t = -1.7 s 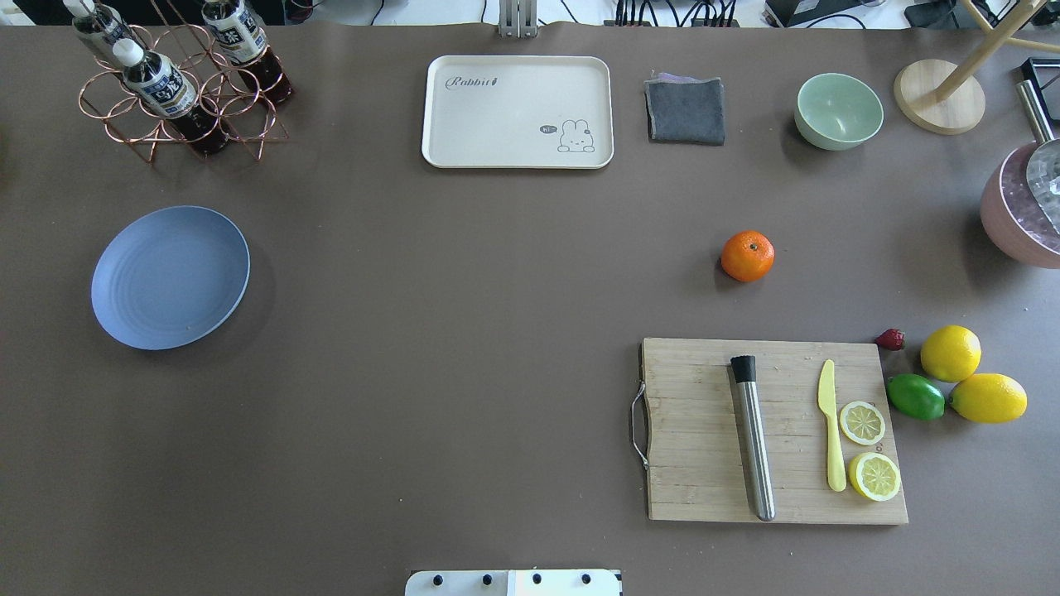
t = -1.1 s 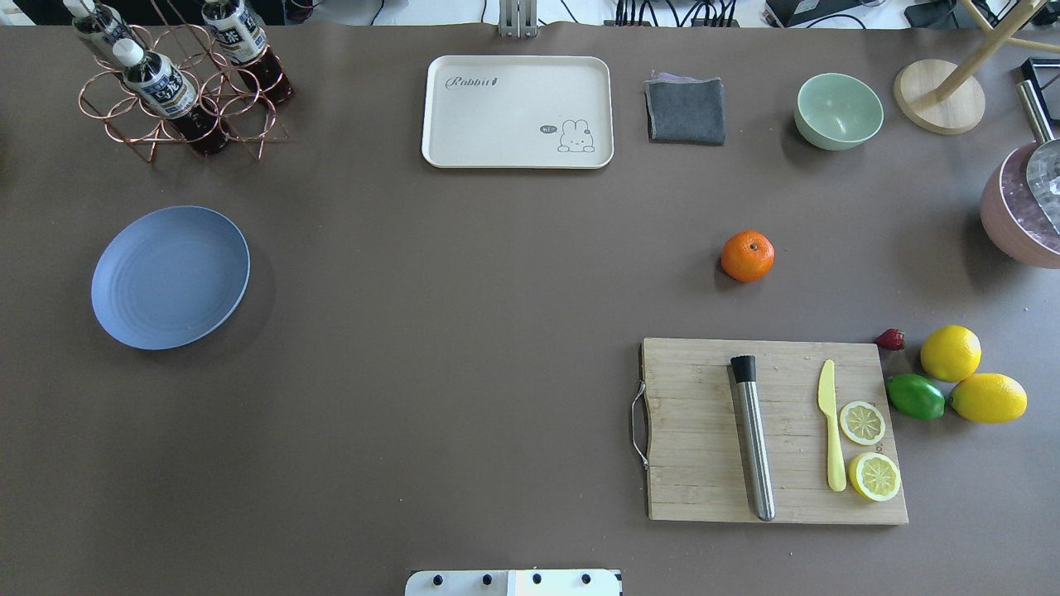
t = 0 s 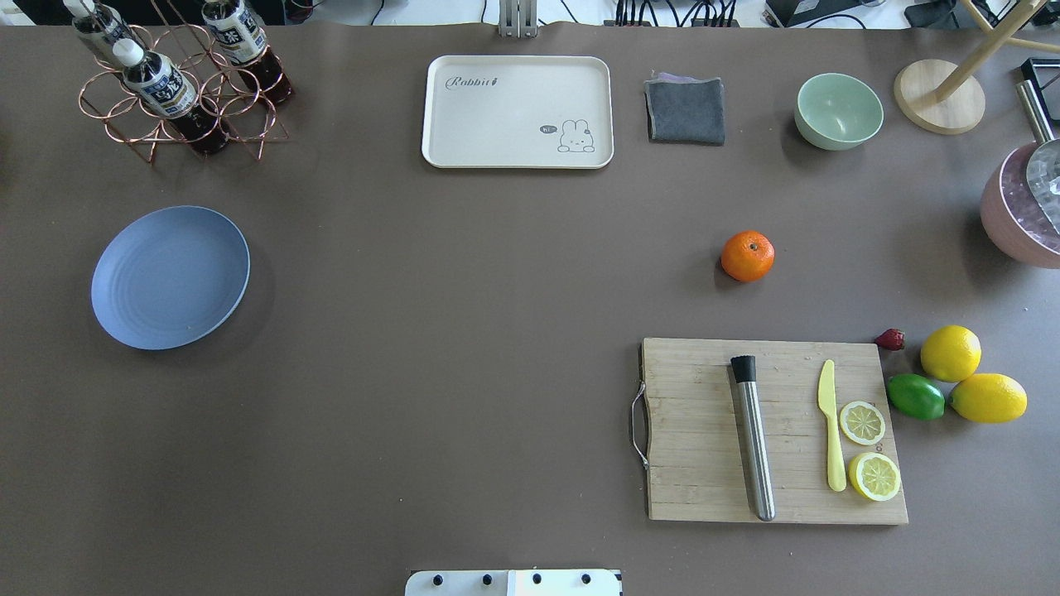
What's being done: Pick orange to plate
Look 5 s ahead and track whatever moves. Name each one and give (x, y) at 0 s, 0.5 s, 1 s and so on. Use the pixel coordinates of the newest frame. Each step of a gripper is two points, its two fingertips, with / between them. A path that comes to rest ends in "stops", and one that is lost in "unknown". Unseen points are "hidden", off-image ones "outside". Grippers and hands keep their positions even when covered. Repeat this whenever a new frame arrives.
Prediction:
robot's left gripper: outside outside outside outside outside outside outside outside (31, 247)/(80, 255) (96, 263)/(143, 272) (102, 267)/(142, 275)
robot's right gripper: outside outside outside outside outside outside outside outside (1046, 175)/outside (1012, 178)/outside (1003, 178)/outside

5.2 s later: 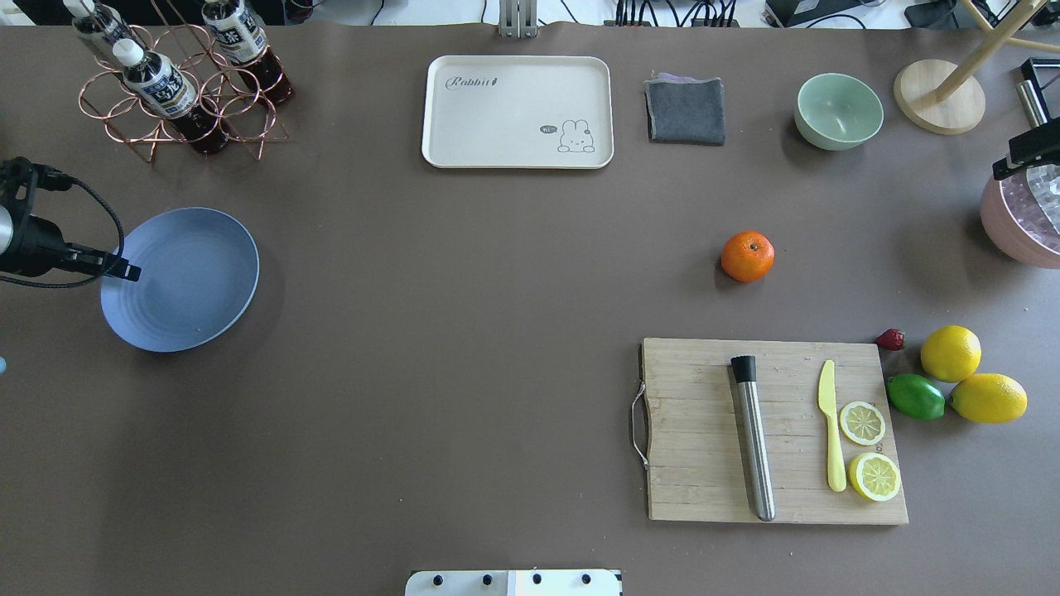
blue plate: (179, 280) (185, 284) (265, 267) (355, 247) (439, 248) (500, 296) (529, 332) stops
orange: (747, 255) (747, 255) (747, 255) (747, 255) (747, 255) (747, 255) (747, 255) (747, 255) (747, 255) (735, 252) (700, 243)
robot's left gripper: (112, 269)/(140, 275) (116, 263)/(118, 263) (126, 216)/(128, 215) (239, 225)/(241, 224) (372, 262)/(374, 262) (433, 316)/(436, 315) (455, 346)/(460, 345) (420, 305)/(451, 294) (383, 274)/(439, 254) (379, 269)/(435, 249) (369, 256)/(426, 238)
robot's right gripper: (1003, 178)/outside (998, 177)/outside (957, 175)/(1023, 182) (826, 178)/(891, 188) (760, 191)/(824, 200) (747, 212)/(810, 217) (743, 219)/(804, 224) (736, 230)/(797, 234) (728, 246)/(788, 249) (723, 251)/(780, 254) (716, 242)/(763, 246)

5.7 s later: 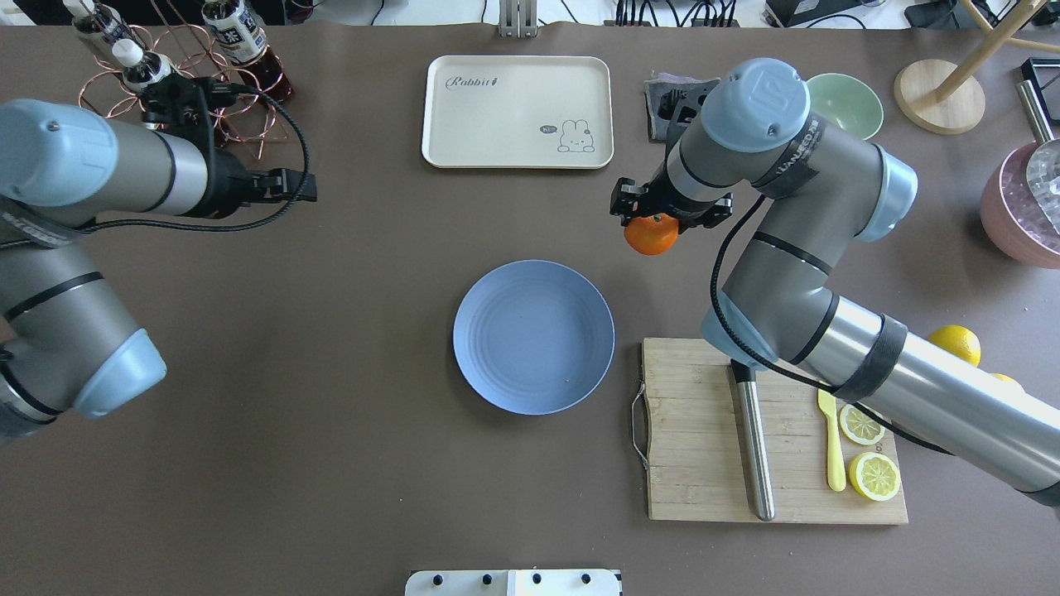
orange: (651, 230) (574, 276) (546, 303) (532, 326) (534, 330) stops
robot's left gripper: (251, 197)/(312, 194) (97, 182)/(160, 183) (23, 200)/(85, 203) (3, 206)/(66, 210) outside/(59, 213) outside outside outside outside outside outside
robot's right gripper: (629, 219)/(678, 227) (550, 263)/(600, 270) (518, 300)/(567, 304) (504, 317)/(553, 321) (512, 320)/(573, 323) (535, 282)/(600, 287) (667, 202)/(738, 205) (930, 177)/(1000, 169) outside outside outside

